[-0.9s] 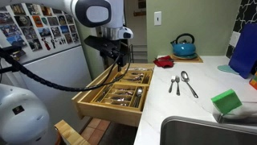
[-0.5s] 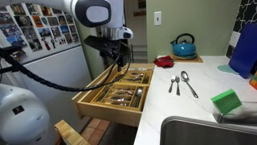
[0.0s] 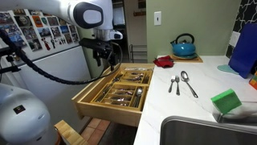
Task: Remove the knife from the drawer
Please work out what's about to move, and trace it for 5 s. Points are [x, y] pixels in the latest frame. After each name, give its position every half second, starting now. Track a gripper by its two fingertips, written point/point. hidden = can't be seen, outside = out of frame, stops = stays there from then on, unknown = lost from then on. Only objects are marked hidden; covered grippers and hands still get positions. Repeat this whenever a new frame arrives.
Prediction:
silver table knife: [108, 88] [108, 88] [108, 88] [108, 88] [108, 88] [108, 88] [108, 88] [108, 88] [108, 87] [109, 85] [114, 80]
gripper: [113, 71]/[101, 66] [102, 76]/[92, 72] [104, 79]/[97, 75] [107, 81]/[100, 77] [107, 80]/[100, 77] [109, 82]/[103, 79] [109, 85]/[106, 84] [109, 86]/[107, 85] [110, 86]/[108, 85] [111, 85]/[110, 85] [111, 76]/[110, 76]

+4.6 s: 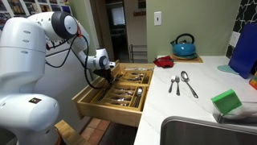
silver table knife: [109, 84] [116, 79] [122, 75] [129, 70] [137, 68] [149, 68] [159, 73] [163, 79] [165, 82] [167, 82] [168, 82]
gripper: [111, 84]/[110, 83] [111, 75]/[110, 75] [122, 70]/[120, 70] [130, 69]/[129, 70] [133, 69]/[132, 69] [153, 67]/[151, 67] [161, 74]/[159, 75] [165, 80]/[162, 81] [167, 82]/[165, 82] [169, 82]/[167, 82] [170, 82]/[167, 82]

